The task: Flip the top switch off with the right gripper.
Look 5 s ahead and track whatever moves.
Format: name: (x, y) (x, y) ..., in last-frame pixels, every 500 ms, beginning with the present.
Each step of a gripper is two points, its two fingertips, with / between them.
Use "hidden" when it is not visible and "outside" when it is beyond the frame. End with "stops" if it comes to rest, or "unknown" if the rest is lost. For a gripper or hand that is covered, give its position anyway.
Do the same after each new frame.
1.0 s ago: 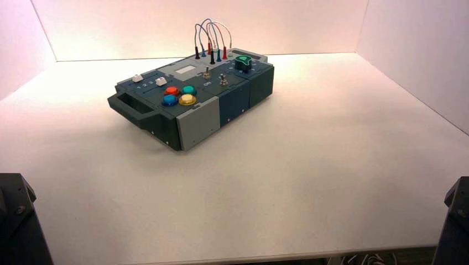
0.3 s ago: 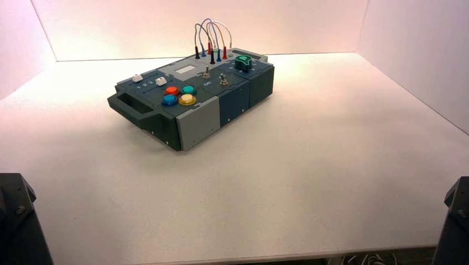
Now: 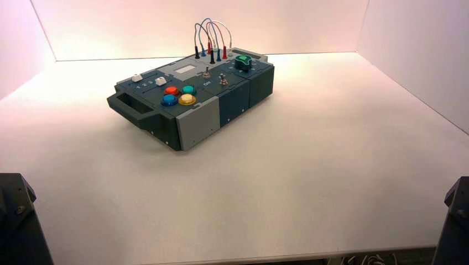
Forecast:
robot's left gripper: outside (91, 38)/(91, 38) (116, 69)/(116, 69) (125, 94)/(125, 94) (134, 103)/(134, 103) stops
robot's right gripper: outside outside outside outside (283, 2)/(284, 2) (258, 19)/(258, 19) (235, 39)/(235, 39) (225, 52)/(225, 52) (217, 54)/(217, 54) (213, 63)/(213, 63) (208, 65)/(208, 65)

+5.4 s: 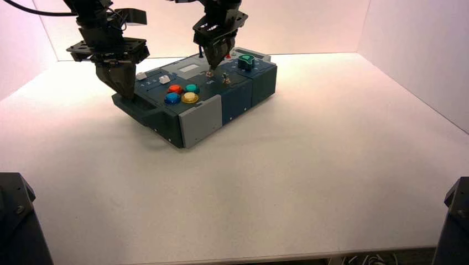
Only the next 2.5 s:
robot's left gripper: (136, 101)/(137, 101) (136, 101)/(137, 101) (136, 101)/(137, 101) (136, 98)/(137, 98) (137, 76)/(137, 76) (139, 45)/(139, 45)
robot's right gripper: (209, 66)/(209, 66) (207, 65)/(207, 65) (204, 67)/(204, 67) (194, 62)/(194, 62) (203, 49)/(203, 49) (230, 38)/(230, 38)

